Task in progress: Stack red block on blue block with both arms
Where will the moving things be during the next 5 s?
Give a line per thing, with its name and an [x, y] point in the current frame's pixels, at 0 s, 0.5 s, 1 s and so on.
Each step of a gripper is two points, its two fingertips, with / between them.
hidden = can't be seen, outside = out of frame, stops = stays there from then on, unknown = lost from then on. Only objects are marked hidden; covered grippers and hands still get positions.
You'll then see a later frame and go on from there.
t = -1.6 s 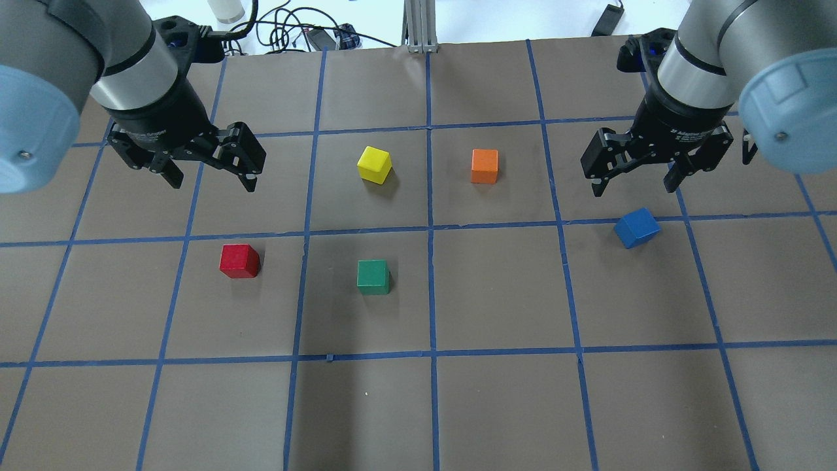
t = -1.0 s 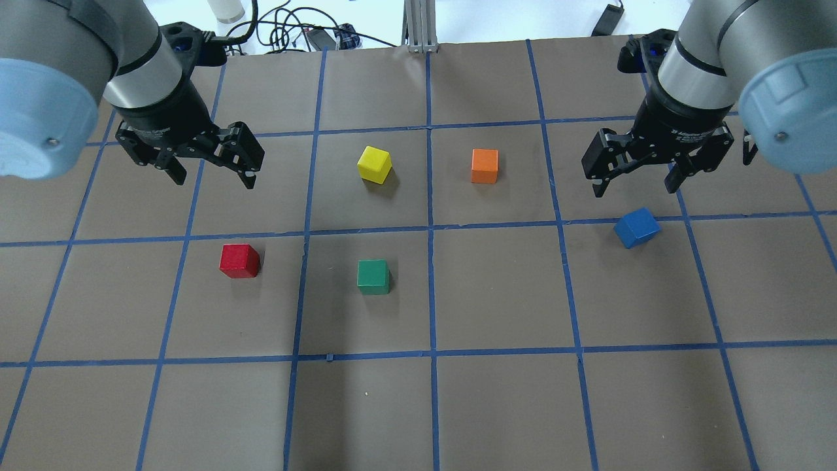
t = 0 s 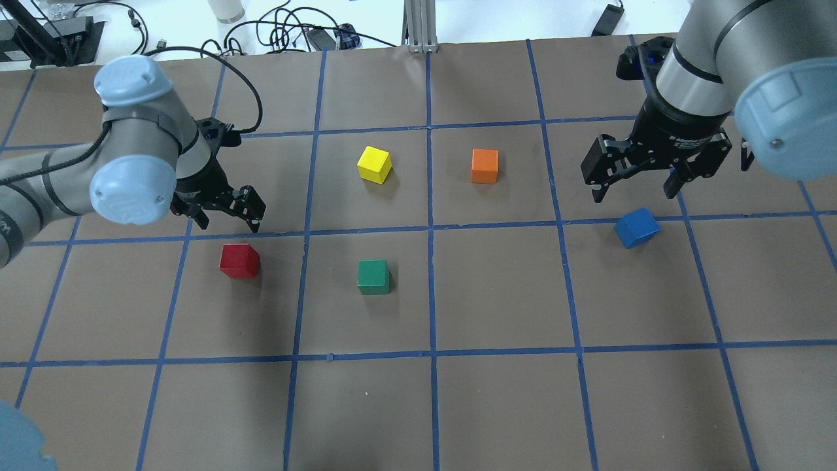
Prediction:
red block: [239, 260] [239, 257] [256, 232] [336, 195] [411, 201] [427, 219] stops
robot's left gripper: [214, 240]/[260, 242] [224, 257]/[265, 259] [242, 234]/[268, 236] [323, 179]/[351, 180] [407, 198]/[434, 199] [411, 218]/[439, 219] [379, 186]/[426, 183] [278, 132]/[333, 136] [202, 130]/[265, 134] [207, 149]/[269, 154] [198, 156]/[261, 163]
robot's right gripper: [598, 197]/[663, 194] [598, 198]/[664, 194] [600, 199]/[666, 196] [602, 196]/[668, 193] [602, 195]/[669, 190] [606, 188]/[672, 183] [602, 182]/[665, 177] [568, 170]/[627, 165] [469, 193]/[520, 189] [420, 204]/[468, 201] [414, 216]/[460, 213]

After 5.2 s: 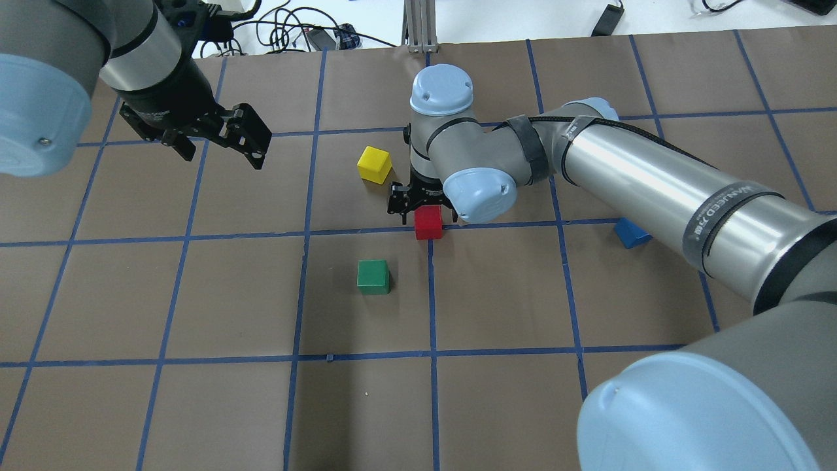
red block: [428, 221] [430, 213] [439, 205] [516, 193] [593, 182] [645, 179] [646, 196] [647, 212] [649, 219] stops
robot's right gripper: [408, 220]/[454, 219] [411, 226]/[446, 225] [424, 207]/[452, 206] [507, 174]/[538, 172] [609, 173]/[641, 167] [647, 191]/[674, 182] [641, 213]/[667, 203] [639, 221]/[664, 211] [639, 226]/[664, 216] stops

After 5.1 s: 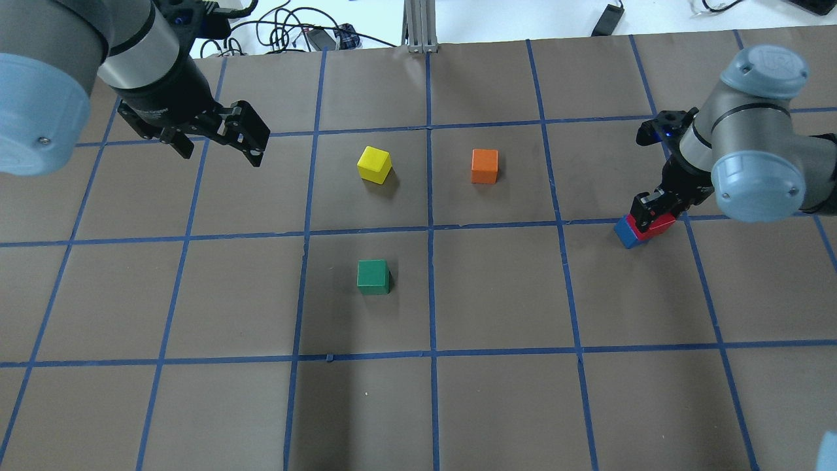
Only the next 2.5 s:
robot's right gripper: [641, 227]/[667, 219] [641, 226]/[667, 217] [638, 220]/[681, 205] [667, 180]/[719, 166] [641, 164]/[707, 156] [598, 175]/[669, 171]

